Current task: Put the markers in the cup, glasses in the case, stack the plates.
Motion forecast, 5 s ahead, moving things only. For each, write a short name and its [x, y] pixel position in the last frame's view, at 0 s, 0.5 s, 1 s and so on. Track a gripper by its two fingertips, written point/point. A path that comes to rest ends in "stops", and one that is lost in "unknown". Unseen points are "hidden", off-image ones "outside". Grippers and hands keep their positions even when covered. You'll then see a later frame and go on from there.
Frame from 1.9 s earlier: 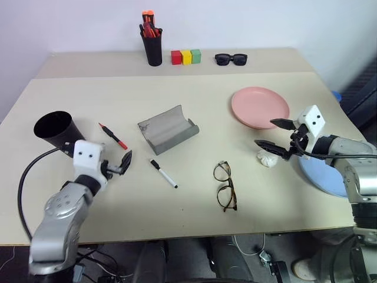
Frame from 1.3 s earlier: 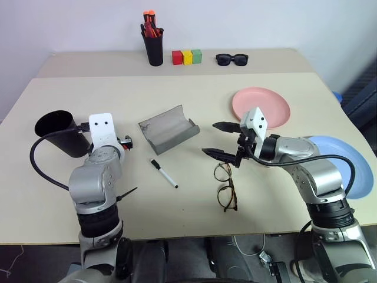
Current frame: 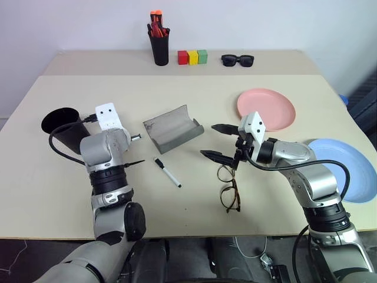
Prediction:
red and black marker: hidden [110, 52] hidden [25, 82] [41, 101] [71, 131] stops
white marker with black cap: [164, 173] [164, 173] [164, 173] [164, 173] [164, 173] [164, 173] [164, 173] [163, 175] [158, 178] [134, 151] [54, 62]
left gripper: [114, 131]/[120, 131] [110, 57]/[114, 57] [0, 57]/[2, 56] [31, 96]/[36, 95] [38, 107]/[47, 105] [48, 110]/[74, 108] [125, 115]/[148, 134] [160, 159]/[159, 185] [165, 176]/[164, 182] [141, 148]/[141, 152] [51, 61]/[58, 61]
right gripper: [211, 127]/[200, 151] [200, 113]/[188, 137] [174, 112]/[160, 136] [167, 113]/[152, 138] [165, 115]/[151, 140] [169, 116]/[156, 142] [192, 118]/[182, 145] [196, 130]/[188, 158] [200, 139]/[194, 169] [201, 139]/[195, 169] [186, 121]/[175, 150]

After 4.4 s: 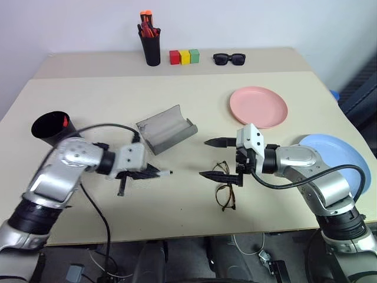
white marker with black cap: [152, 175] [64, 57] [13, 82] hidden hidden [65, 132] stops
gray glasses case: [168, 130] [168, 130] [168, 130] [168, 130] [168, 130] [168, 130] [171, 131] [186, 145] [189, 147] [189, 147] [179, 147]
tortoiseshell eyeglasses: [226, 186] [226, 186] [226, 186] [226, 186] [226, 186] [226, 186] [226, 186] [226, 186] [226, 186] [227, 185] [215, 177]
left gripper: [160, 170]/[160, 176] [62, 57]/[68, 57] [8, 80]/[15, 78] [9, 96]/[42, 91] [19, 81]/[55, 77] [157, 123]/[174, 141] [174, 143]/[177, 146] [184, 154]/[185, 167] [173, 139]/[177, 154] [160, 143]/[165, 158] [148, 148]/[156, 162]
right gripper: [204, 143]/[199, 173] [191, 124]/[181, 153] [165, 108]/[148, 135] [164, 114]/[150, 141] [165, 114]/[150, 142] [211, 123]/[198, 147] [233, 130]/[217, 153] [242, 155]/[228, 174] [238, 169]/[223, 181] [231, 178]/[225, 183] [217, 171]/[214, 174]

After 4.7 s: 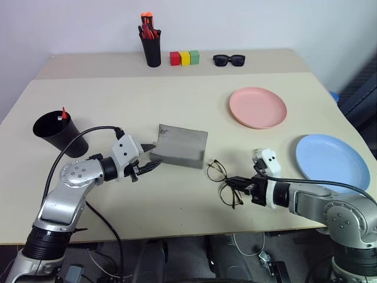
gray glasses case: [180, 147] [178, 148] [177, 148] [176, 149] [176, 149] [176, 149] [175, 154] [175, 158] stops
tortoiseshell eyeglasses: [225, 184] [208, 172] [191, 160] [177, 151] [177, 153] [176, 153] [176, 153] hidden hidden hidden hidden
pink plate: [260, 108] [260, 108] [260, 108] [260, 108] [260, 108] [260, 108] [260, 108] [260, 108] [261, 107] [286, 105] [326, 127]
left gripper: [156, 146]/[163, 160] [143, 150]/[152, 163] [130, 154]/[140, 166] [122, 154]/[134, 165] [147, 130]/[155, 138] [173, 114]/[176, 116] [172, 133]/[174, 136] [168, 141]/[171, 143] [168, 140]/[171, 142] [170, 146]/[173, 148] [180, 146]/[183, 148]
right gripper: [227, 178]/[224, 181] [210, 166]/[208, 169] [193, 155]/[191, 158] [180, 142]/[177, 149] [192, 136]/[186, 154] [210, 144]/[204, 164] [216, 146]/[209, 166] [235, 130]/[227, 146] [253, 118]/[248, 127] [279, 120]/[276, 126] [312, 137]/[307, 146]

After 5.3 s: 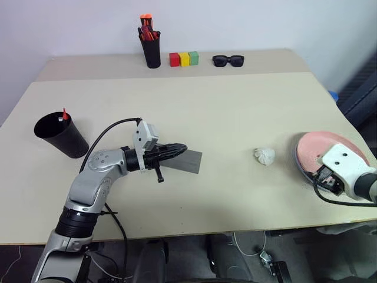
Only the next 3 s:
crumpled white paper ball: [267, 157] [267, 157] [286, 156] [280, 159] [284, 156] [303, 148] [319, 160]
left gripper: [185, 146]/[188, 147] [180, 146]/[183, 148] [173, 142]/[176, 143] [154, 147]/[157, 149] [159, 155]/[162, 157] [161, 153]/[163, 155] [154, 144]/[156, 147]
right gripper: [315, 160]/[306, 172] [273, 150]/[263, 160] [297, 145]/[295, 153] [308, 149]/[297, 160] [287, 149]/[274, 162] [307, 141]/[300, 146] [329, 137]/[312, 143]

